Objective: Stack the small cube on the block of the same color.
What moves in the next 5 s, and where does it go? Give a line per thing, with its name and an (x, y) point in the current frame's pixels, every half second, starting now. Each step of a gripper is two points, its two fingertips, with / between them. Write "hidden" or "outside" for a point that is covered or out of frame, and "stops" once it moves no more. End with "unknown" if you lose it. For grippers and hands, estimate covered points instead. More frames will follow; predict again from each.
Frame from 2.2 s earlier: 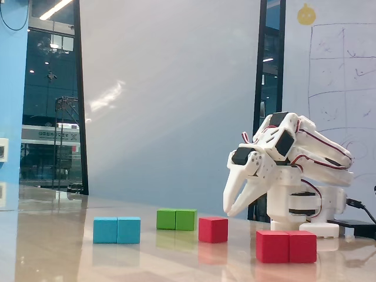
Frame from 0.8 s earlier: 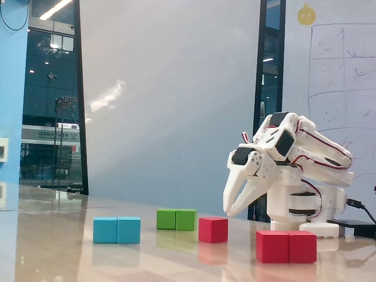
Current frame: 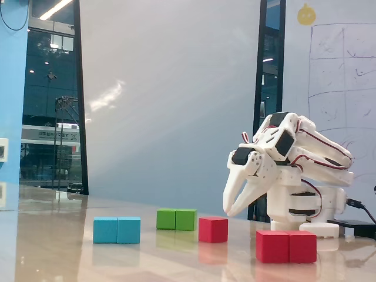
gripper: (229, 214)/(229, 214) (229, 210)/(229, 210) (217, 168)/(217, 168) (218, 185)/(218, 185) (222, 192)/(222, 192) (222, 194)/(206, 196) (225, 201)/(193, 209) (231, 206)/(200, 218) (230, 218)/(200, 232) (231, 228)/(202, 243) (231, 228)/(217, 236)

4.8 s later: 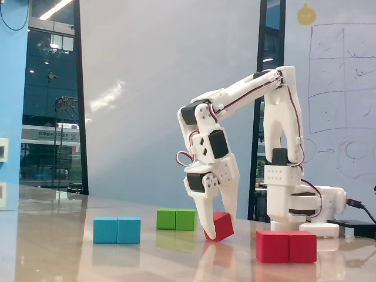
small red cube: (218, 227) (218, 227) (207, 209) (216, 166) (256, 177) (297, 188) (277, 211) (277, 217) stops
gripper: (231, 228)/(216, 236) (231, 228)/(217, 236) (221, 215)/(206, 219) (230, 175)/(217, 174) (296, 175)/(296, 173) (304, 195)/(308, 197) (287, 215)/(287, 220) (286, 222)/(286, 227) (286, 222)/(286, 227) (286, 222)/(286, 227) (286, 220)/(286, 232)

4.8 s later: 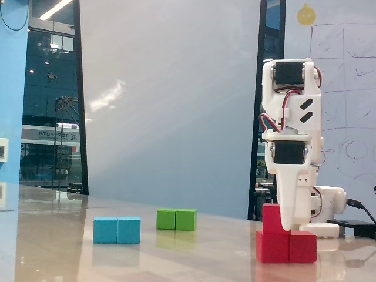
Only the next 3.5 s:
gripper: (286, 222)/(286, 230) (274, 218)/(269, 231) (209, 211)/(175, 220) (192, 192)/(151, 190) (211, 206)/(174, 192) (220, 218)/(212, 212) (228, 216)/(228, 216) (227, 211)/(227, 211)

